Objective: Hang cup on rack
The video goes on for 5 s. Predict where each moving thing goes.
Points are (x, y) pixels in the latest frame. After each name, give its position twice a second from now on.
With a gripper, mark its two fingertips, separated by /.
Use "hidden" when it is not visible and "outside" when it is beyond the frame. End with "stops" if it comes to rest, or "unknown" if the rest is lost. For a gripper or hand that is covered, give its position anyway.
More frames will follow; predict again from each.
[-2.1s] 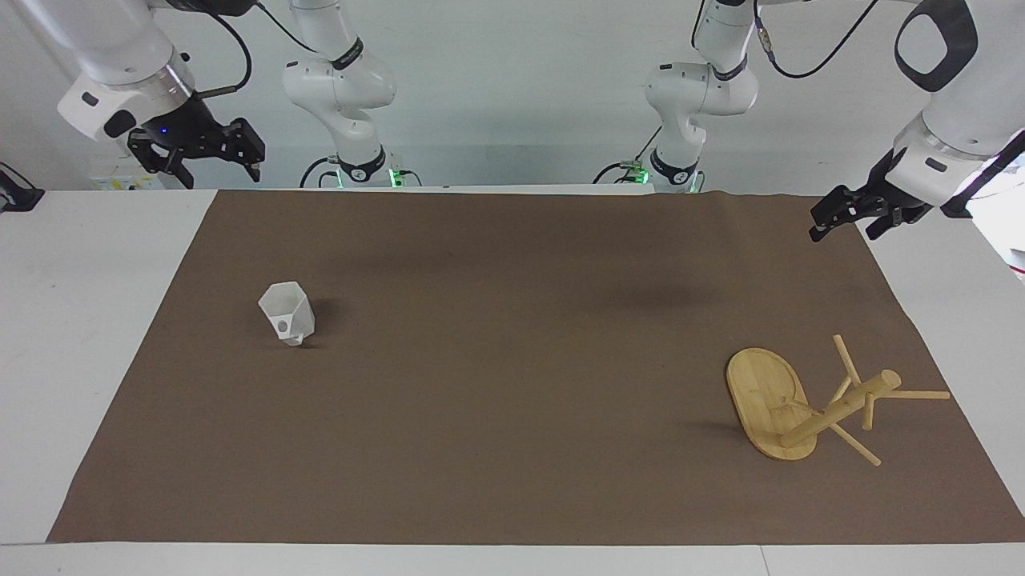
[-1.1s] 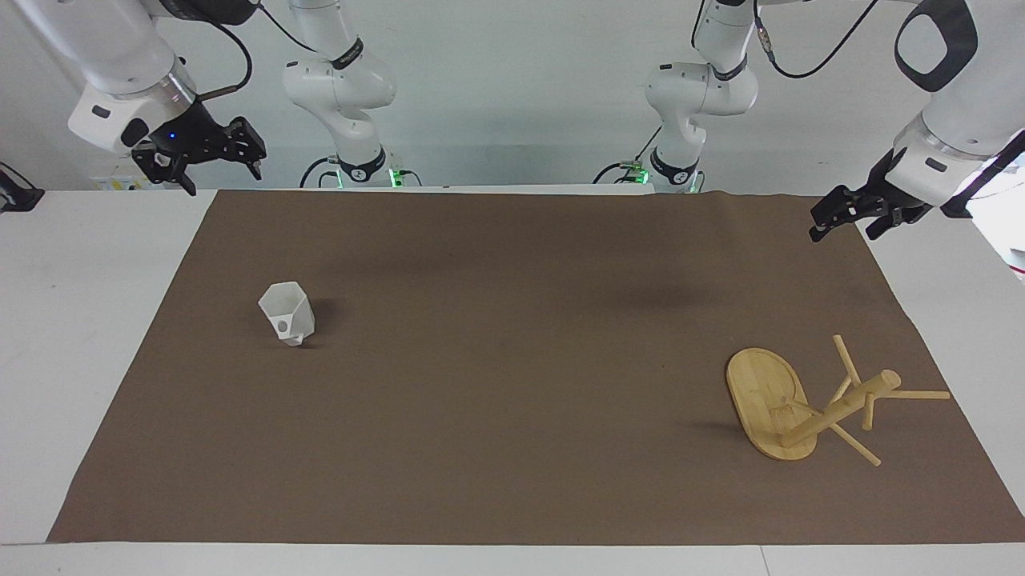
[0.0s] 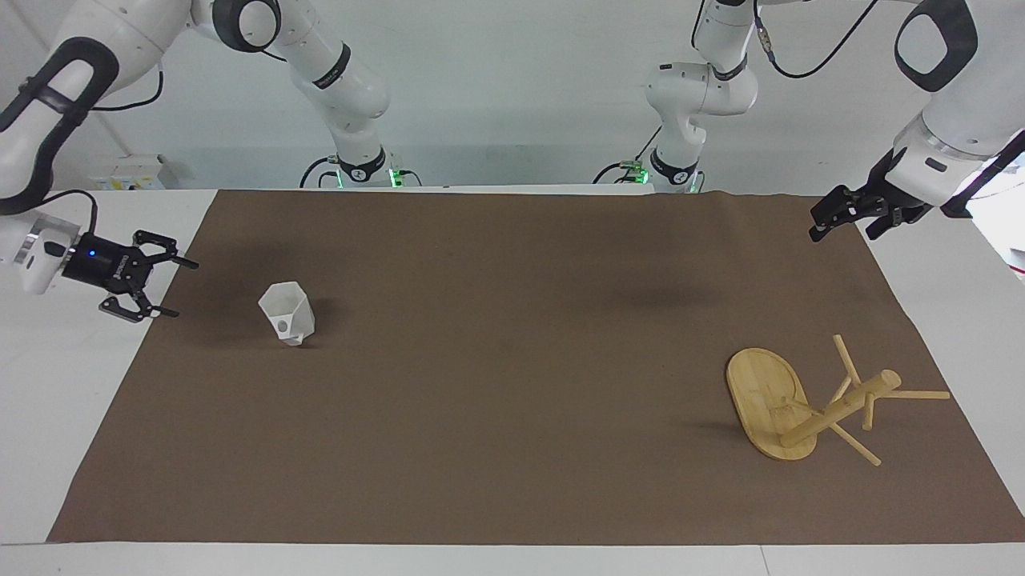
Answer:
white faceted cup: (287, 312) (287, 312) (287, 312) (289, 313) (292, 314) (292, 314) (292, 314) (293, 314) (327, 322) (404, 333) (488, 338)
robot's left gripper: (817, 236)/(870, 234) (817, 236)/(870, 234) (814, 236)/(866, 234) (817, 236)/(869, 234) (847, 240)/(898, 234) (850, 241)/(903, 234) (843, 237)/(896, 231) (845, 237)/(897, 231) (845, 237)/(897, 231) (816, 239)/(868, 231) (695, 268)/(745, 255)
robot's right gripper: (181, 314)/(198, 270) (221, 334)/(235, 294) (252, 341)/(262, 302) (271, 341)/(279, 304) (278, 340)/(287, 303) (292, 337)/(299, 301) (294, 336)/(301, 301) (306, 334)/(310, 305) (331, 339)/(333, 310) (419, 358)/(422, 324) (511, 364)/(516, 328)

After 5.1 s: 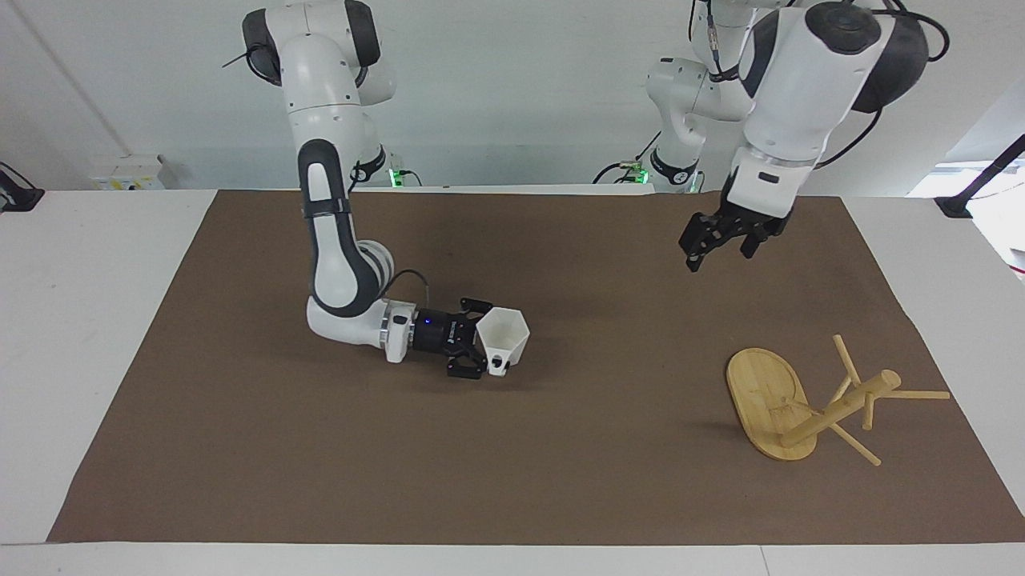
white faceted cup: (501, 339) (576, 315) (592, 305) (591, 304) (591, 304) (595, 316) (624, 339) (673, 355) (708, 362) (737, 378) (751, 389)
robot's left gripper: (678, 276)/(727, 263) (618, 306)/(665, 293) (591, 293)/(635, 282) (604, 293)/(623, 288) (610, 295)/(612, 294) (611, 299)/(613, 298) (630, 324)/(632, 323) (684, 335)/(685, 334) (715, 339)/(716, 339) (739, 355)/(740, 354) (755, 367)/(756, 366)
robot's right gripper: (525, 360)/(530, 325) (583, 335)/(589, 301) (596, 326)/(602, 292) (593, 328)/(600, 295) (594, 328)/(601, 294) (584, 337)/(595, 296) (539, 359)/(551, 316) (422, 366)/(431, 319) (343, 344)/(363, 295) (281, 308)/(321, 269) (229, 239)/(283, 223)

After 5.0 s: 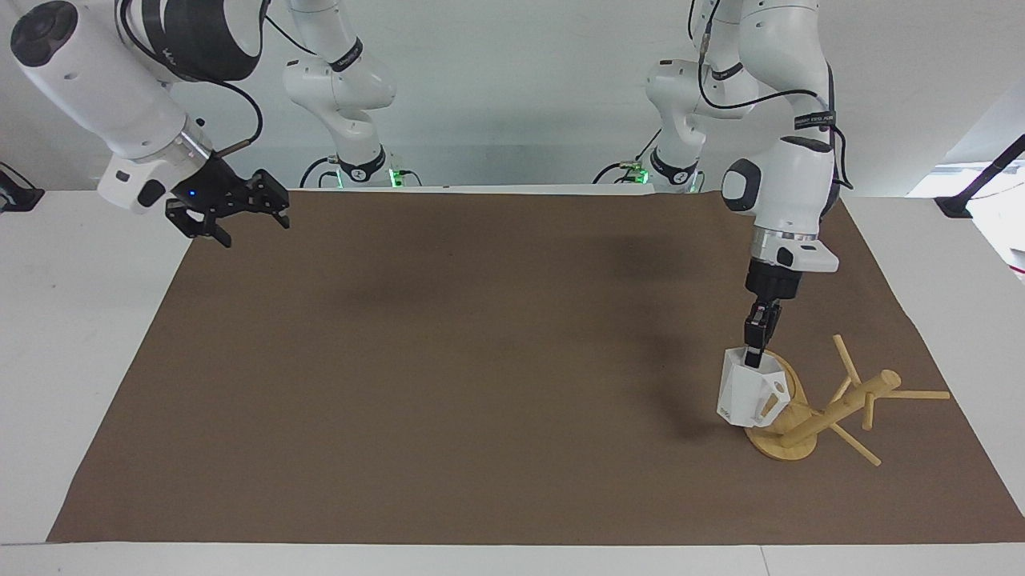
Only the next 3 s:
white faceted cup: (751, 389) (764, 392) (775, 394) (784, 407) (788, 424) stops
robot's left gripper: (756, 367)/(756, 366) (761, 369)/(762, 368) (771, 369)/(771, 368) (780, 369)/(780, 367) (766, 367)/(768, 350) (784, 297)/(811, 275) (806, 223)/(855, 215)
robot's right gripper: (229, 238)/(283, 223) (195, 197)/(255, 197) stops

